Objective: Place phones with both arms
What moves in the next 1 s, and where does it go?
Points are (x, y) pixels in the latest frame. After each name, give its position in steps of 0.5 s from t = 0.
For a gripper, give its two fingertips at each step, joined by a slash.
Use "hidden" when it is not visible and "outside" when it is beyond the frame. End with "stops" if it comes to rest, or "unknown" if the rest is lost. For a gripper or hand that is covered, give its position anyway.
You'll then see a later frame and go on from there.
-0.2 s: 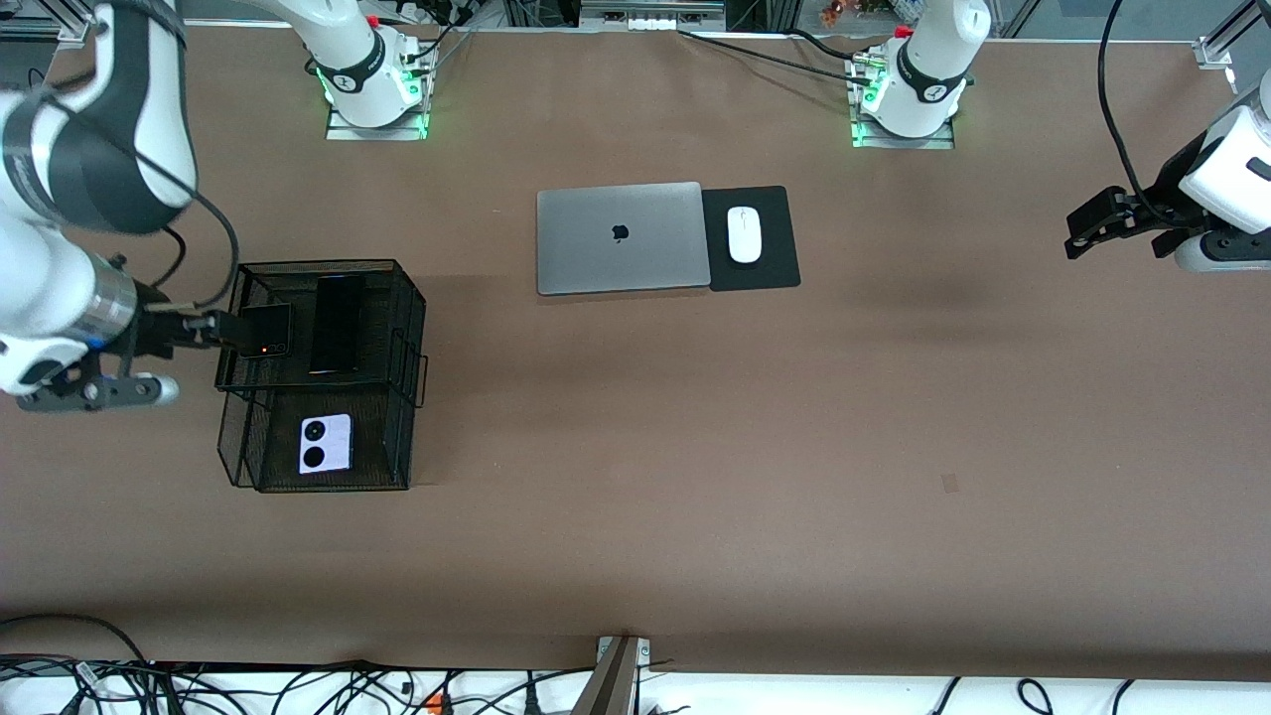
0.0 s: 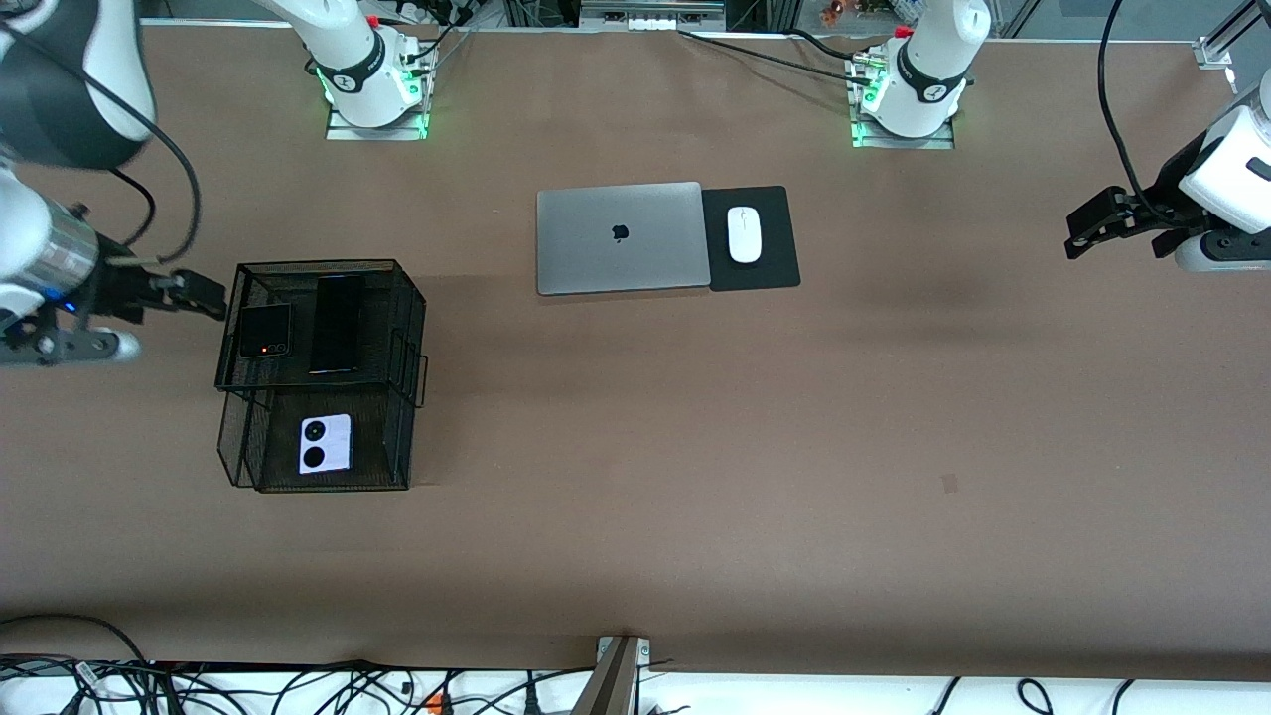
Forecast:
robot's right gripper: (145, 318)/(221, 316) (75, 255)/(156, 257) (62, 241)/(145, 244)

